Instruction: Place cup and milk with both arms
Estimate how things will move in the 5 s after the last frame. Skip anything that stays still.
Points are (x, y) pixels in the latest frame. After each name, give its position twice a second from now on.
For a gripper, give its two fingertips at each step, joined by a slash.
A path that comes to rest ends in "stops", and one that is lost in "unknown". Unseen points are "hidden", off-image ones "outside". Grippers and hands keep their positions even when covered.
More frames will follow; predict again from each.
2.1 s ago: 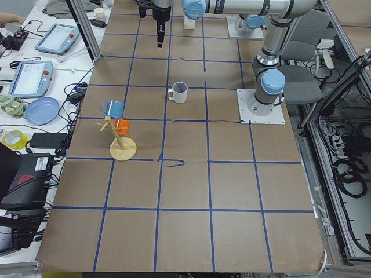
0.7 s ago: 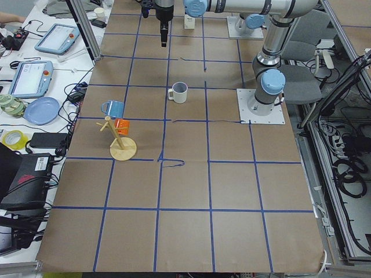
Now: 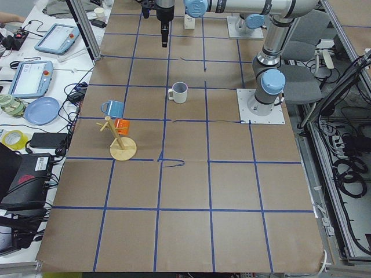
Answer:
white mug: (179, 93) (179, 93) (179, 93) (179, 93) (179, 93) (179, 93) (179, 93) (168, 81) (158, 70) (150, 59) (152, 58)
right gripper: (165, 47)/(165, 43) (165, 47)/(165, 43) (168, 64)/(169, 59) (173, 83)/(173, 78) (177, 97)/(177, 92) (179, 101)/(179, 96) (178, 100)/(178, 96) (169, 87)/(169, 83) (160, 74)/(160, 70) (153, 63)/(153, 59) (155, 61)/(155, 57)

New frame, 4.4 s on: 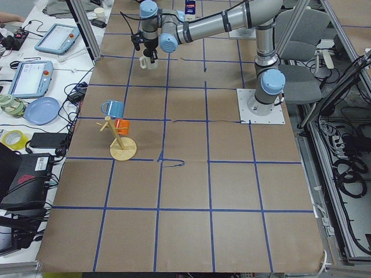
white mug: (150, 60) (152, 58) (154, 57) stops
blue and white milk carton: (190, 14) (190, 14) (190, 14) (190, 14) (190, 14) (190, 14) (190, 14) (189, 14) (176, 16) (162, 17) (156, 22)
right gripper: (152, 63)/(152, 59) (155, 62)/(155, 58) (157, 60)/(157, 56) (159, 58)/(159, 55) (157, 58)/(157, 54) (154, 59)/(154, 54) (154, 57)/(154, 52) (161, 48)/(161, 43) (164, 46)/(164, 42) stops
left gripper: outside outside outside outside outside outside outside (190, 4)/(190, 1) (176, 6)/(176, 3) (161, 8)/(161, 4) (154, 14)/(155, 10)

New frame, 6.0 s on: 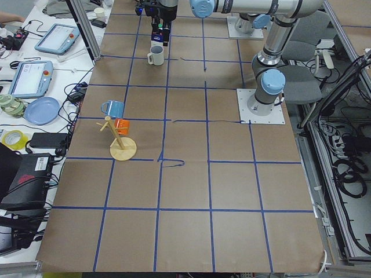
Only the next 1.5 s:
left gripper: (155, 31)/(156, 27) (156, 32)/(156, 27) (156, 23)/(156, 18) outside

